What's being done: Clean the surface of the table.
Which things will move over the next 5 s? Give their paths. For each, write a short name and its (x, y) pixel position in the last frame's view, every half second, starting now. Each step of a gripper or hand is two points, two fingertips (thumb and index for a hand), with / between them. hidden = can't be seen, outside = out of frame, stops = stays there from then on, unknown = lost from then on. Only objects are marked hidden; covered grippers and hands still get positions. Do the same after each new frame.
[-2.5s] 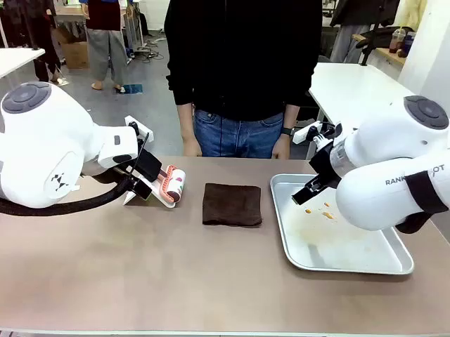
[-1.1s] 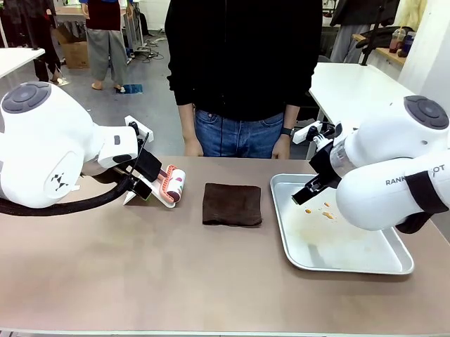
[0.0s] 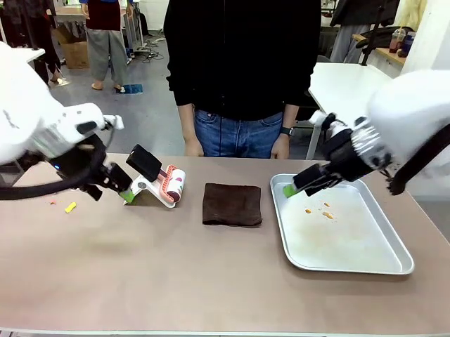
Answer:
hand on the left: (202, 159)/(197, 167) (202, 159)/(196, 167) (201, 159)/(196, 167) (203, 159)/(197, 167) (204, 159)/(198, 167) (205, 159)/(198, 167) (205, 159)/(199, 167) (206, 159)/(199, 167) (209, 158)/(202, 166) (213, 156)/(206, 165) (215, 155)/(208, 164)
robot's left gripper: (128, 198)/(100, 196) (62, 142)/(51, 165) outside outside outside (80, 101)/(64, 124) (131, 131)/(107, 146) (135, 143)/(110, 156) (132, 142)/(107, 156) (132, 142)/(108, 156) (141, 145)/(118, 160)
robot's right gripper: (306, 193)/(287, 192) (338, 179)/(336, 166) (390, 203)/(397, 185) (395, 212)/(404, 195) (399, 202)/(399, 184) (363, 135)/(351, 109) (297, 125)/(275, 103) (260, 162)/(235, 143) (261, 172)/(235, 153) (257, 177)/(230, 158) (252, 186)/(224, 172)

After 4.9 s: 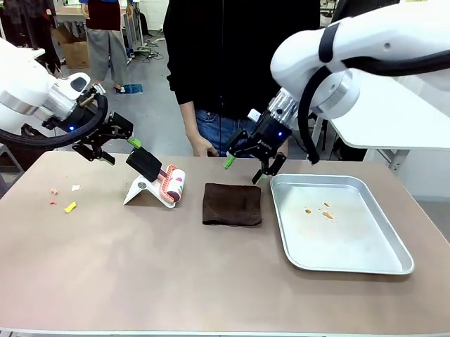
pink lint roller with black handle: (159, 174) (159, 174) (159, 174) (159, 174) (159, 174) (159, 174) (160, 174) (160, 174) (160, 168) (142, 159) (111, 148)
brown cloth: (232, 205) (232, 205) (232, 205) (232, 205) (232, 205) (232, 205) (232, 205) (231, 205) (228, 202) (237, 208) (252, 218)
hand on the left: (217, 154)/(209, 164) (211, 157)/(203, 165) (199, 158)/(194, 165) (197, 156)/(193, 165) (202, 155)/(197, 165) stops
robot's left gripper: (139, 146)/(116, 160) (145, 142)/(123, 158) (146, 143)/(124, 159) (149, 145)/(128, 161) (151, 146)/(129, 163) (147, 158)/(142, 162) (144, 161)/(144, 161) (146, 159)/(141, 162) (146, 158)/(141, 161) (141, 135)/(137, 140) (105, 129)/(103, 135)
robot's right gripper: (252, 183)/(225, 168) (256, 201)/(226, 189) (269, 209)/(237, 203) (264, 207)/(234, 200) (264, 208)/(233, 201) (267, 208)/(236, 203) (258, 211)/(236, 207) (248, 210)/(241, 209) (245, 209)/(242, 208) (242, 190)/(239, 189) (217, 147)/(215, 144)

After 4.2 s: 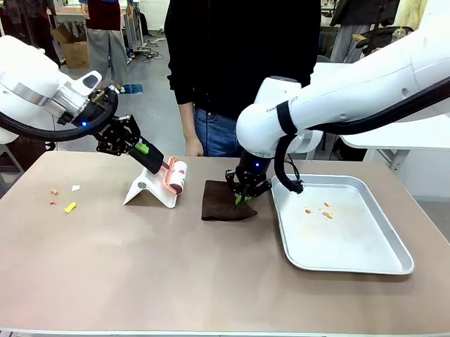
pink lint roller with black handle: (160, 166) (129, 155) (98, 144) (67, 133) (37, 152) (39, 163) (37, 159) (19, 153) (0, 147) stops
brown cloth: (227, 201) (243, 212) (259, 222) (274, 232) (290, 216) (304, 223) (318, 219) (370, 224) (423, 229) (421, 232) (420, 232)
robot's left gripper: (146, 153)/(141, 157) (130, 129)/(126, 135) (87, 127)/(86, 135) (36, 126)/(37, 134) outside outside outside outside outside stops
robot's right gripper: (242, 205)/(239, 204) (234, 175)/(232, 174) (234, 165)/(234, 163) (283, 216)/(283, 214) (307, 204)/(308, 202) (314, 211)/(314, 208) (327, 201)/(328, 198) (384, 194)/(386, 191) (441, 215)/(443, 212) (441, 222)/(444, 220) (441, 222)/(444, 220)

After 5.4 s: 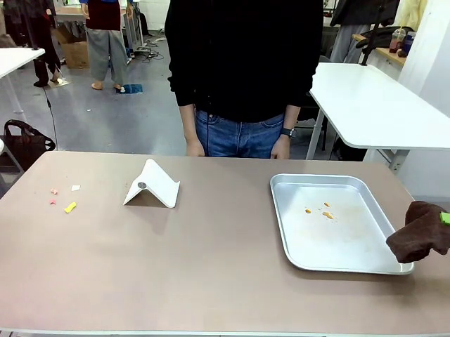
brown cloth: (420, 232) (420, 232) (420, 232) (420, 233) (414, 218) (398, 198) (375, 202) (354, 204) (336, 203) (321, 202) (310, 202)
hand on the left: (203, 159)/(198, 167) (203, 159)/(198, 167) (202, 159)/(196, 167) (202, 159)/(196, 167) (202, 159)/(196, 167) (201, 159)/(195, 167) (201, 159)/(195, 167) (201, 159)/(195, 168) (198, 160)/(193, 168) (190, 161)/(184, 169) (181, 166)/(176, 174)
hand on the right: (272, 160)/(277, 168) (294, 143)/(315, 164) (294, 149)/(315, 168) (292, 147)/(313, 166) (291, 146)/(311, 165) (290, 145)/(310, 164) (290, 145)/(310, 164) (286, 144)/(302, 161) (273, 135)/(268, 146) (271, 158)/(275, 165) (271, 165)/(276, 173)
robot's right gripper: (441, 222)/(444, 220) (441, 222)/(444, 220) (441, 222)/(444, 220) (441, 222)/(444, 220) (433, 212)/(435, 209) (405, 173)/(403, 172) (382, 187)/(380, 186) (359, 190)/(356, 190) (336, 191)/(334, 190) (315, 194)/(313, 193) (304, 195)/(302, 195)

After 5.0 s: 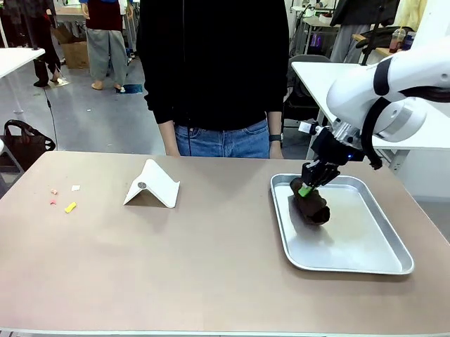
brown cloth: (310, 202) (308, 206) (314, 208) (327, 209) (340, 211) (346, 211) (365, 207) (393, 201) (410, 198) stops
hand on the left: (181, 166)/(176, 174) (179, 168)/(174, 176) (185, 162)/(180, 170) (200, 160)/(194, 169) (209, 160)/(203, 168) (201, 160)/(195, 168) (197, 159)/(192, 168) stops
hand on the right: (271, 165)/(276, 173) (273, 167)/(277, 175) (267, 162)/(271, 170) (272, 161)/(275, 170) (286, 161)/(289, 170) (275, 161)/(280, 169) (271, 160)/(276, 169) stops
robot's right gripper: (304, 195)/(302, 195) (307, 201)/(305, 201) (315, 208)/(313, 208) (332, 212)/(330, 211) (350, 217)/(348, 217) (357, 210)/(355, 209) (373, 188)/(372, 186) (417, 186)/(419, 183) (427, 185)/(429, 182) stops

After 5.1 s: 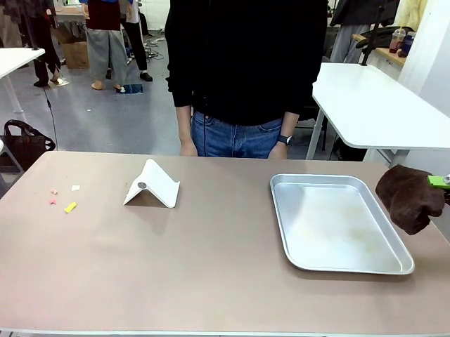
pink lint roller with black handle: (1, 147) (1, 156) (10, 187) (8, 191) (13, 195) (30, 189) (55, 184) (57, 172) (46, 154) (20, 147) (11, 166)
robot's left gripper: outside outside outside outside outside (0, 186)/outside (35, 180)/(32, 185) (44, 176)/(41, 181) (26, 154)/(24, 160) outside outside

